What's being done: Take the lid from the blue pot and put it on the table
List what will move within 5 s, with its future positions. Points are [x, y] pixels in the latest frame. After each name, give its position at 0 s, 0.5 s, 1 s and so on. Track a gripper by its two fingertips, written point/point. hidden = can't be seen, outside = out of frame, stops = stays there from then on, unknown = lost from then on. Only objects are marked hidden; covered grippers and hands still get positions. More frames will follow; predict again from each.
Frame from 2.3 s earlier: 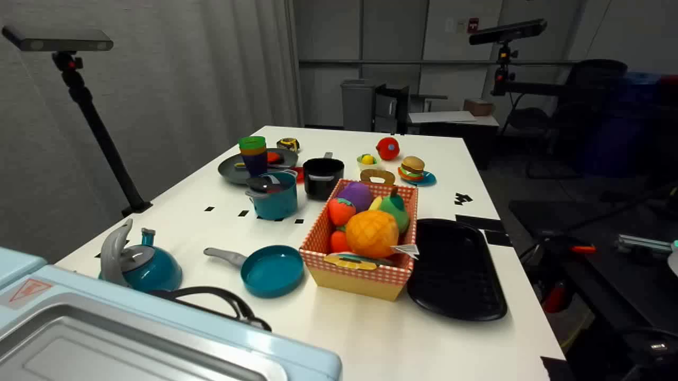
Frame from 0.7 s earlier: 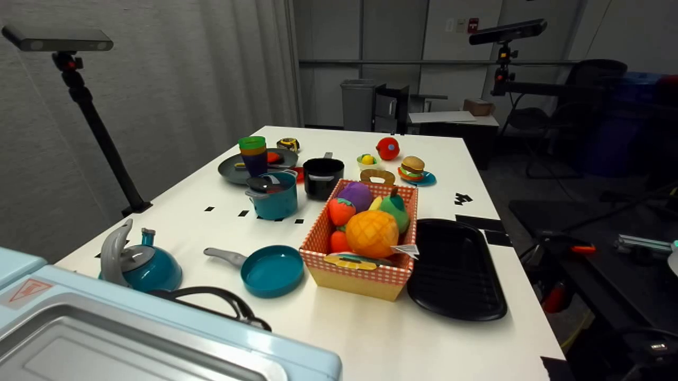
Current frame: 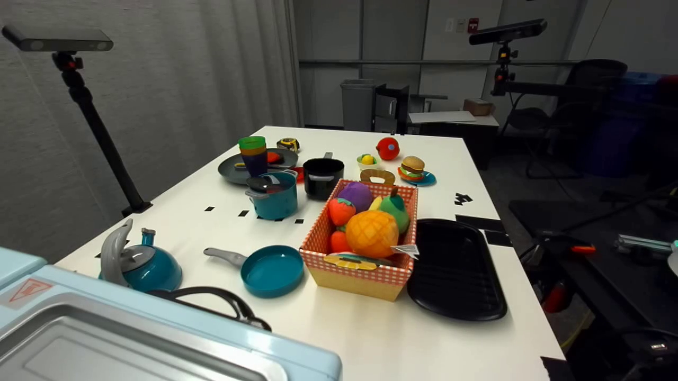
gripper: outside outside [536, 0]/outside [536, 1]/outside [536, 1]/outside outside [514, 3]/[518, 3] [515, 5]/[516, 7] stops

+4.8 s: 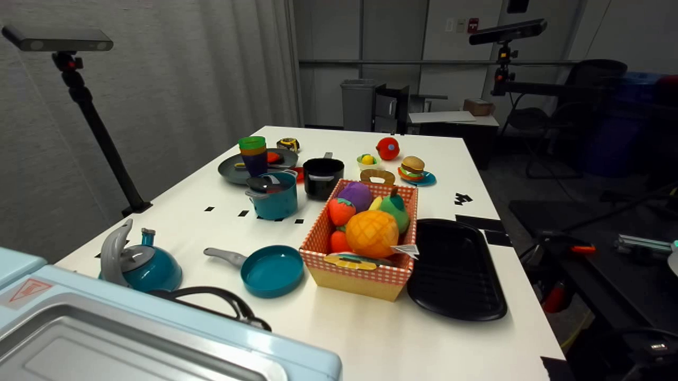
gripper: [515, 10]/[516, 11] [501, 31]/[497, 34] [473, 87]/[461, 101] [472, 88]/[460, 101] [454, 89]/[440, 101] [450, 92]/[435, 105] [450, 94]/[435, 107] [419, 100]/[405, 113] [370, 110]/[350, 123] [352, 107]/[329, 120] [350, 111]/[326, 123]

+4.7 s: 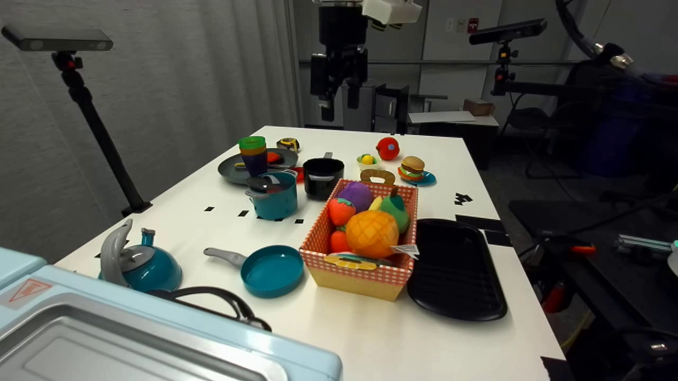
gripper: [353, 108]/[329, 120] [340, 113]/[314, 125] [316, 130]/[287, 140] [307, 148]/[278, 158] [304, 148]/[275, 158] [296, 157]/[267, 167] [294, 166]/[266, 175] [291, 170]/[277, 175] [295, 167]/[277, 173] [295, 164]/[267, 171] [282, 179]/[251, 187]

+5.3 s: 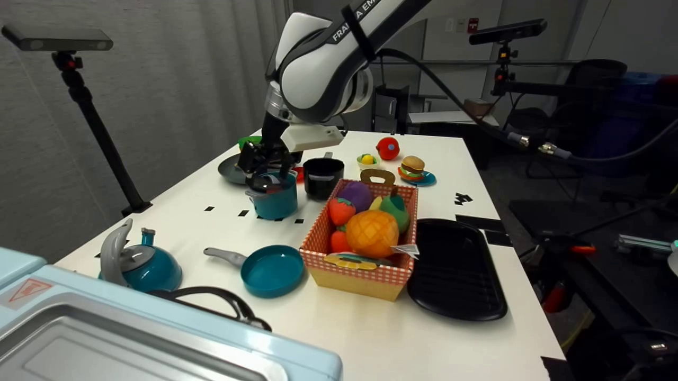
gripper: [281, 178]/[250, 185] [289, 167]/[260, 173] [292, 173]/[263, 179] [281, 182]/[260, 188] [272, 189]/[269, 190] [265, 190]/[264, 190] [258, 171]/[258, 171] [266, 167]/[260, 168] [275, 166]/[253, 172] [281, 168]/[252, 175] [283, 173]/[257, 178]

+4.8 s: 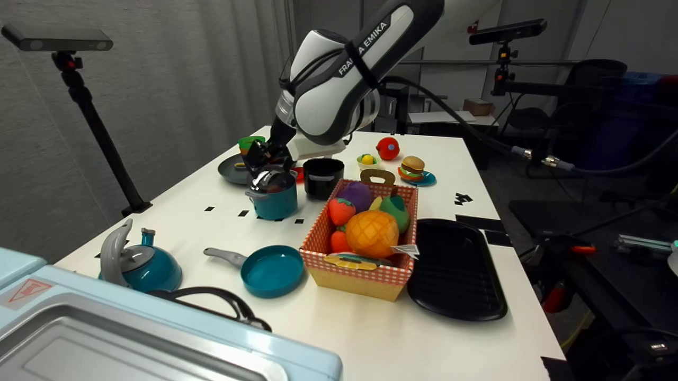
gripper: [284, 171]/[254, 177] [276, 174]/[260, 177] [265, 172]/[265, 172] [267, 173]/[266, 173] [257, 157]/[257, 157] [260, 165]/[260, 165] [273, 167]/[273, 167] [292, 154]/[291, 154] [313, 150]/[313, 150] stops

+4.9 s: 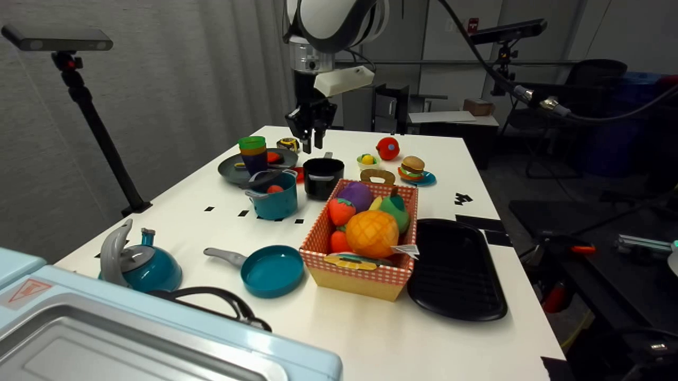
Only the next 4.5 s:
glass pot lid: [264, 180] [264, 180] [264, 180] [263, 180] [255, 185] [247, 190] stops
gripper: [319, 147]/[308, 152] [309, 159]/[309, 159] [302, 180]/[302, 180] [289, 179]/[289, 179] [280, 184]/[280, 184] [264, 177]/[264, 177] [260, 171]/[260, 171] [256, 166]/[256, 166] [263, 167]/[263, 167] [278, 175]/[278, 175]

